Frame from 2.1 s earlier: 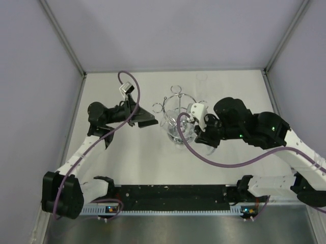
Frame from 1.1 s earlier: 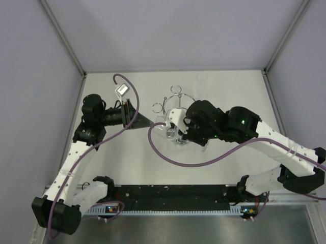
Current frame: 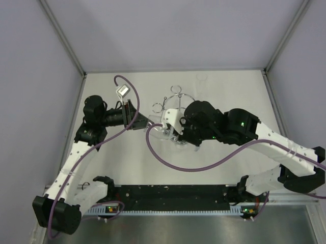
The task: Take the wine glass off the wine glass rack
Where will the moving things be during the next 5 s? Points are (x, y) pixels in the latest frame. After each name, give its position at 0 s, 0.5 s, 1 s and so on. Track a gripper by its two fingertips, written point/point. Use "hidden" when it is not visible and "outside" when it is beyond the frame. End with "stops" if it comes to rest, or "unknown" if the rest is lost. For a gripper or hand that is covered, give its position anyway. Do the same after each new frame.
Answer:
clear wine glass: (167, 131) (165, 130) (165, 131) (164, 114) (164, 79) (158, 64) (151, 75) (144, 84) (144, 86) stops
robot's left gripper: (153, 124)/(154, 123) (154, 124)/(154, 124) (154, 127)/(154, 127) (151, 113)/(151, 113) (147, 74)/(147, 74) (140, 60)/(140, 60) (136, 74)/(136, 74) (130, 79)/(131, 79) (130, 83)/(130, 83) stops
robot's right gripper: (182, 137)/(182, 136) (181, 136)/(181, 135) (176, 137)/(178, 127) (191, 126)/(198, 110) (197, 129)/(207, 114) (200, 135)/(209, 122) (198, 141)/(207, 128) (197, 144)/(206, 131) (196, 145)/(205, 133) stops

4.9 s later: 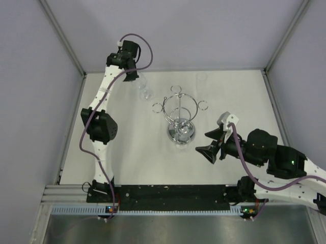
clear wine glass: (143, 86) (141, 91) (141, 93) stops
robot's left gripper: (129, 80)/(129, 80) (129, 86)/(129, 86) (129, 87)/(130, 87) (129, 86)/(135, 86) (128, 80)/(136, 80) (128, 82)/(137, 82) (133, 90)/(145, 90) (142, 109)/(155, 111) (142, 109)/(155, 112) (143, 111)/(156, 113) (145, 113)/(157, 115)
robot's right gripper: (196, 147)/(204, 134) (196, 149)/(205, 136) (196, 149)/(205, 136) (196, 150)/(205, 137) (193, 148)/(203, 135) (188, 136)/(202, 127) (190, 125)/(204, 122) (184, 123)/(196, 123) (180, 125)/(191, 124) (182, 127)/(187, 127) (188, 126)/(191, 126)

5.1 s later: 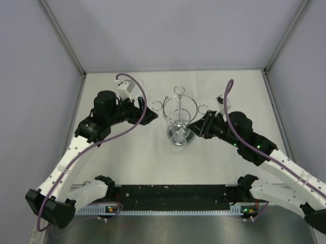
clear wine glass: (179, 136) (180, 136) (179, 135) (179, 135) (179, 136) (182, 137) (180, 137) (177, 135) (176, 135) (175, 137) (171, 140)
robot's right gripper: (188, 125)/(191, 125) (187, 123)/(192, 124) (187, 126)/(192, 127) (183, 127)/(188, 128) (183, 129)/(187, 129) (183, 128)/(187, 129) (182, 128)/(184, 128) (180, 127)/(181, 128) (180, 128)/(180, 128) (179, 130)/(179, 130) (177, 136)/(177, 136)

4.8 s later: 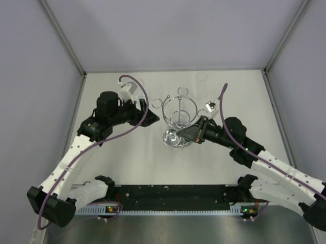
clear wine glass: (173, 138) (167, 144) (161, 150) (155, 140) (150, 132) (150, 127) (150, 121) (152, 121) (152, 136) (152, 150) (154, 152)
robot's left gripper: (147, 116)/(159, 118) (151, 122)/(160, 123) (149, 135)/(156, 133) (150, 143)/(155, 140) (153, 141)/(156, 136) (155, 139)/(157, 136) (158, 135)/(158, 135) (157, 139)/(157, 139) (153, 155)/(154, 155) (150, 169)/(150, 170) (152, 171)/(152, 171)
robot's right gripper: (177, 132)/(177, 132) (176, 138)/(176, 138) (164, 144)/(164, 143) (161, 140)/(161, 139) (155, 144)/(155, 143) (152, 144)/(152, 143) (152, 146)/(152, 145) (163, 150)/(165, 136) (177, 121)/(181, 107) (168, 123)/(169, 114) (165, 131)/(164, 124)

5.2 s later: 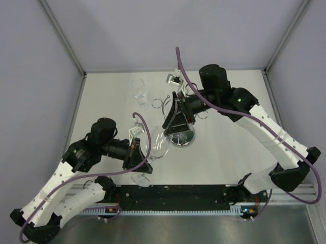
clear wine glass: (154, 151) (154, 152) (156, 154) (161, 153) (168, 149) (175, 137) (171, 94) (168, 66) (172, 67) (174, 75) (179, 82)
robot's left gripper: (152, 170)/(152, 171) (152, 170)/(152, 171) (152, 171)/(152, 172) (154, 164)/(156, 169) (153, 158)/(155, 164) (130, 134)/(137, 139) (132, 135)/(139, 139) (135, 136)/(142, 140) (139, 137)/(146, 141) stops
robot's right gripper: (164, 134)/(163, 128) (162, 142)/(162, 138) (162, 144)/(162, 144) (165, 150)/(165, 150) (173, 148)/(173, 148) (183, 136)/(183, 136) (174, 89)/(174, 88) (169, 56)/(169, 56) (174, 58)/(174, 58) (172, 65)/(173, 65) (177, 73)/(177, 73)

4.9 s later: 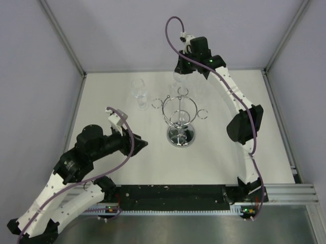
clear wine glass: (178, 81) (181, 84) (184, 87) stops
robot's right gripper: (176, 71)/(176, 71) (178, 75)/(179, 75) (180, 79)/(180, 79) (179, 80)/(181, 79) (177, 76)/(184, 75) (178, 63)/(187, 62) (188, 77)/(199, 77) (188, 85)/(198, 87) (184, 86)/(192, 89) (183, 86)/(191, 89) (185, 89)/(191, 91)

